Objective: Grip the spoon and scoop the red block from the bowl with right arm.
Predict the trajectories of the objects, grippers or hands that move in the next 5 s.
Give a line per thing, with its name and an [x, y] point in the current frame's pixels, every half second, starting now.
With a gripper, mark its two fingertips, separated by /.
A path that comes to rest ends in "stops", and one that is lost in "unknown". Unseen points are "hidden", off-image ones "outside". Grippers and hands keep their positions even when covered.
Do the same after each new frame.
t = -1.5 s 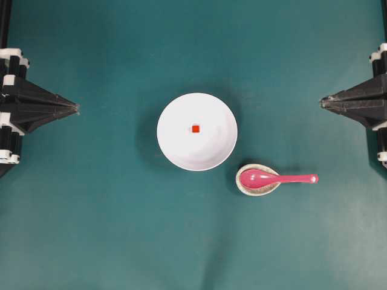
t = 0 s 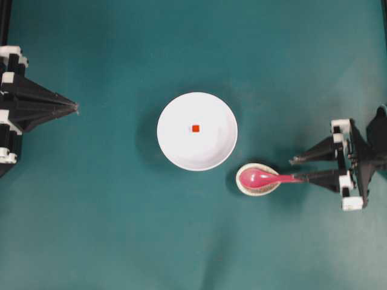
pink spoon: [277, 179] [277, 179] [277, 179] [277, 179] [266, 171] [252, 158] [240, 144] [228, 131] [213, 130] [211, 134] [216, 136]
small red block: [196, 129] [196, 129] [196, 129] [196, 129] [196, 129] [196, 129] [196, 129] [196, 129] [196, 138] hidden hidden
robot's left gripper: [70, 106]/[70, 113] [71, 107]/[70, 113] [72, 108]/[71, 114] [72, 108]/[71, 114] [72, 108]/[71, 114] [72, 108]/[71, 114] [73, 112]/[73, 118] [73, 112]/[73, 118] [73, 112]/[72, 118] [73, 114]/[72, 120] [72, 118]/[71, 124]
robot's right gripper: [300, 183]/[296, 152] [299, 188]/[297, 158] [298, 191]/[296, 162] [297, 188]/[295, 165] [289, 186]/[288, 164] [263, 133]/[268, 115] [243, 125]/[248, 106] [239, 133]/[245, 115] [215, 130]/[221, 112] [211, 133]/[216, 114] [235, 143]/[239, 123]

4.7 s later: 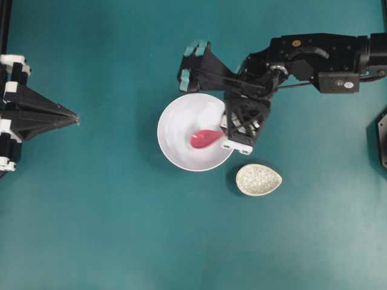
pink spoon: [215, 136] [217, 136] [218, 134] [214, 129] [210, 125] [198, 125] [189, 130] [208, 121] [226, 106] [227, 103] [226, 103]
small red block: hidden hidden [195, 134] [189, 128] [184, 122] [173, 126] [169, 130] [186, 121] [204, 105] [205, 101] [203, 101]
robot's left gripper: [72, 118]/[72, 124] [72, 118]/[71, 124] [72, 118]/[72, 124] [72, 118]/[72, 124] [72, 118]/[72, 124] [72, 118]/[71, 124] [73, 118]/[72, 124] [73, 118]/[72, 124] [65, 115]/[64, 122] stops
robot's right gripper: [225, 139]/[230, 120] [237, 143]/[241, 124] [231, 140]/[235, 120] [231, 140]/[235, 122] [222, 131]/[227, 112] [211, 130]/[216, 112] [202, 138]/[207, 120] [224, 132]/[229, 114] [251, 117]/[255, 96] [248, 116]/[251, 94] [248, 116]/[251, 94]

